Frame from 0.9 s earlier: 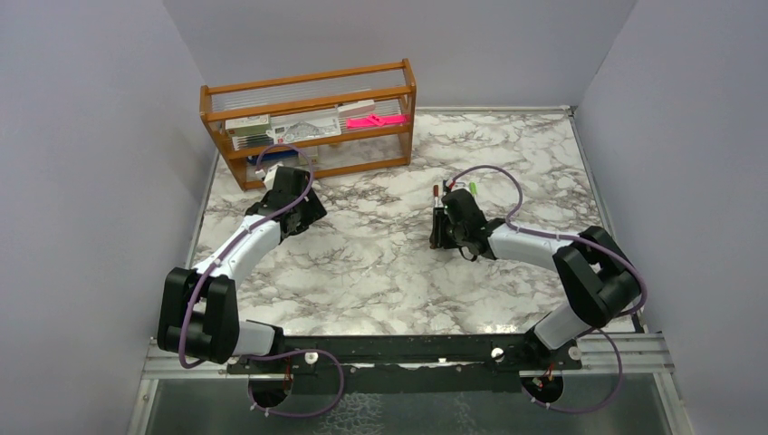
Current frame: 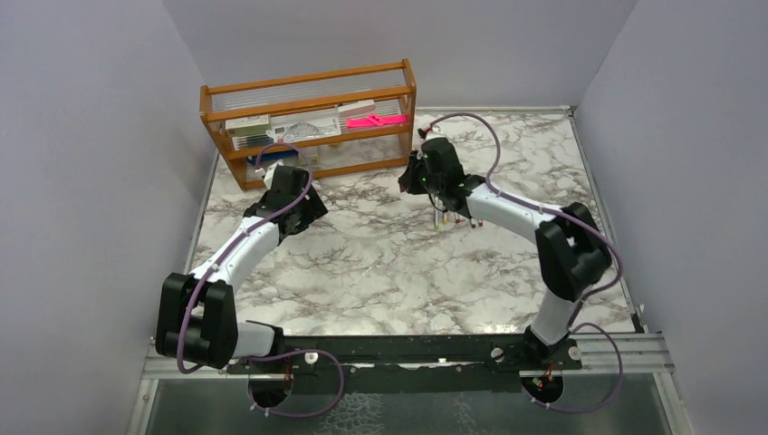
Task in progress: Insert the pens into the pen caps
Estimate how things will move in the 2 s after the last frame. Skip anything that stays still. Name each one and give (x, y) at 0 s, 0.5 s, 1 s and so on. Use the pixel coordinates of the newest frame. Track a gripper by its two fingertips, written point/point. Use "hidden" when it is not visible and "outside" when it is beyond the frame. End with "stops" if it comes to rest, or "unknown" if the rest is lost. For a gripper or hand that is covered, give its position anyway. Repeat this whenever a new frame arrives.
small dark red pen cap: (402, 190) (384, 169) (371, 154) (364, 150) (364, 150)
robot's left gripper: (299, 223)/(322, 209) (301, 223)/(324, 210) (302, 224)/(324, 212) (317, 224)/(339, 214) (349, 216)/(372, 210)
robot's right gripper: (400, 181)/(402, 181) (381, 166)/(383, 165) (373, 150)/(388, 147) (396, 168)/(411, 165) (421, 166)/(442, 165)

